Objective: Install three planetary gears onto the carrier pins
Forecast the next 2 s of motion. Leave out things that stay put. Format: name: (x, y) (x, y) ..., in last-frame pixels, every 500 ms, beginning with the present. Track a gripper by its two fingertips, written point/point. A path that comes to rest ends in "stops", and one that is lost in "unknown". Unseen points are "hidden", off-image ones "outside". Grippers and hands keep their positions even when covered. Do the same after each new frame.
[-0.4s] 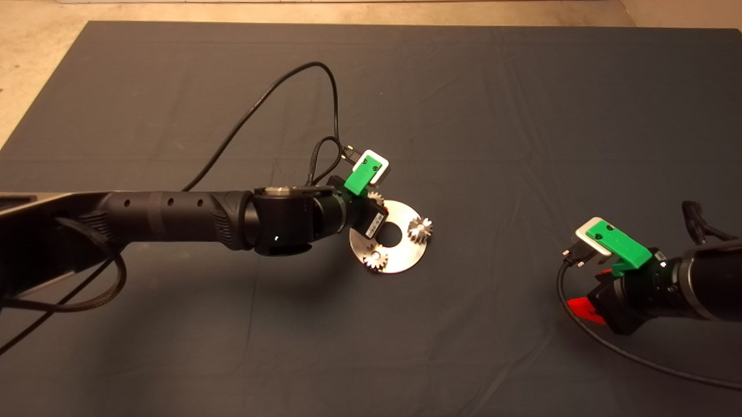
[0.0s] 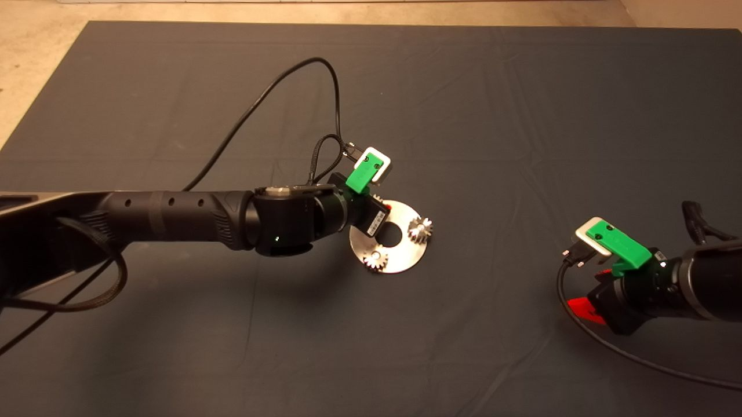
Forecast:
robot's left gripper: (366, 193)/(385, 206) (364, 206)/(388, 225) (287, 255)/(314, 277) (238, 347)/(269, 364) (261, 346)/(291, 363)
robot's right gripper: (567, 303)/(596, 279) (563, 307)/(592, 283) (455, 334)/(477, 301) (348, 384)/(376, 344) (414, 382)/(443, 353)

